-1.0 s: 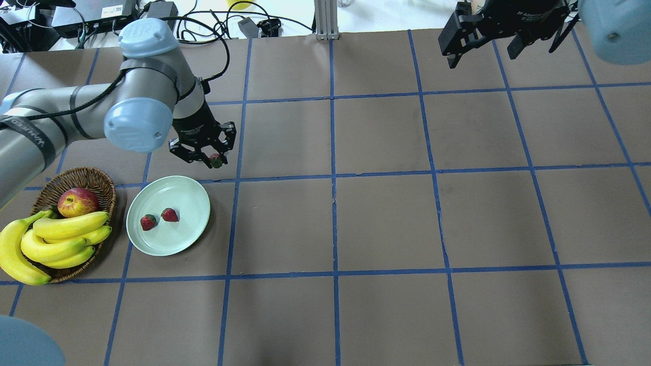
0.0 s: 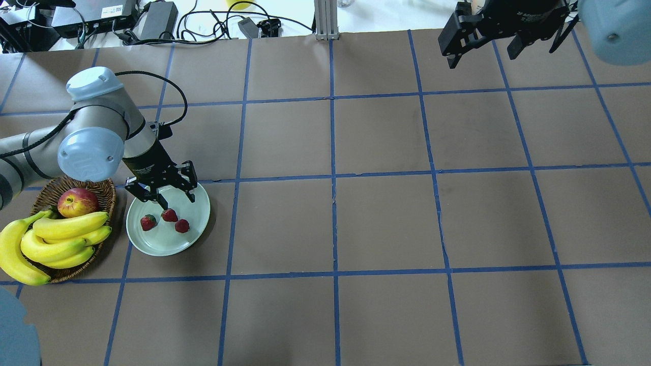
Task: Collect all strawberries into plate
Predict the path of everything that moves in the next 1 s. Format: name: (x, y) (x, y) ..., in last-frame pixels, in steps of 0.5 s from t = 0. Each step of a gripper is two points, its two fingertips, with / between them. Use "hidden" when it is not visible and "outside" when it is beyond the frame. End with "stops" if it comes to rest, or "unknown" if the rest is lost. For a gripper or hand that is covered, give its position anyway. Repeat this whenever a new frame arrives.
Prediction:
red strawberry: (182, 226) (179, 240) (180, 240)
robot's left gripper: (169, 207)/(191, 201) (146, 175)/(185, 165) (144, 139)/(191, 132)

